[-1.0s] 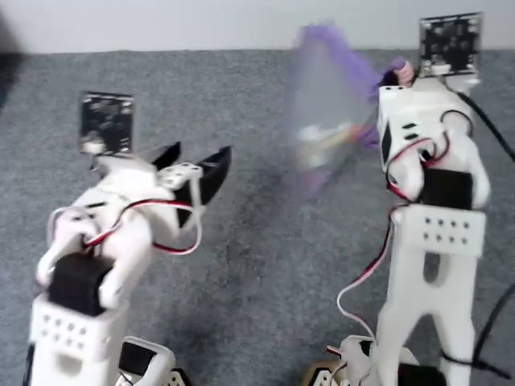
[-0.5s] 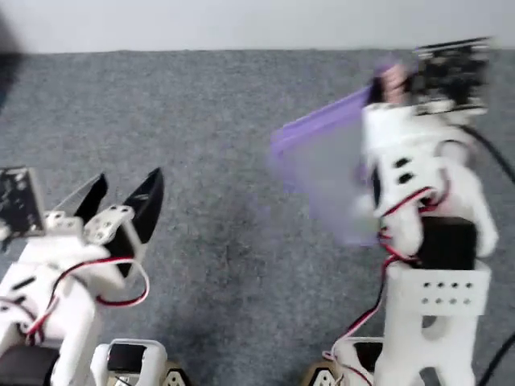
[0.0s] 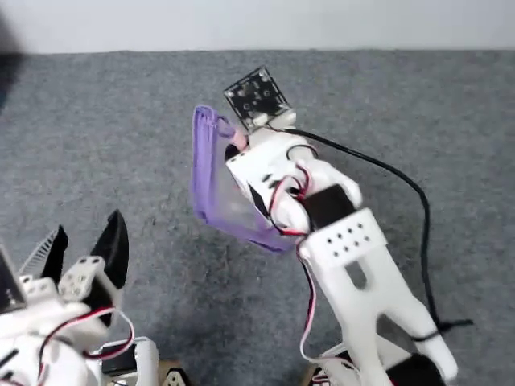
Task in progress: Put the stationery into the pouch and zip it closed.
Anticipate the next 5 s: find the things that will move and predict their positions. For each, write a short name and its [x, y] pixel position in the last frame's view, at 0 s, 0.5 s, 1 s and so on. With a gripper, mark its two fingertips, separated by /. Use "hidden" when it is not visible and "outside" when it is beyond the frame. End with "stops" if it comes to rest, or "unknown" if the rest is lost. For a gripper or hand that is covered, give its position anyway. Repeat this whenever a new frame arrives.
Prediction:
clear zip pouch with purple trim: [245, 189] [207, 203] stops
left gripper: [60, 225]/[117, 210] [55, 238]/[112, 220] [70, 235]/[95, 227] [101, 240]/[107, 239] [107, 225]/[112, 224] [127, 251]/[133, 250] [138, 267]/[146, 265] stops
right gripper: [230, 146]/[245, 142] [259, 152]/[285, 145] [295, 172]/[315, 168] [322, 209]/[331, 207] [315, 233]/[321, 232] [324, 254]/[331, 252] [330, 272]/[337, 270] [331, 280]/[337, 279] stops

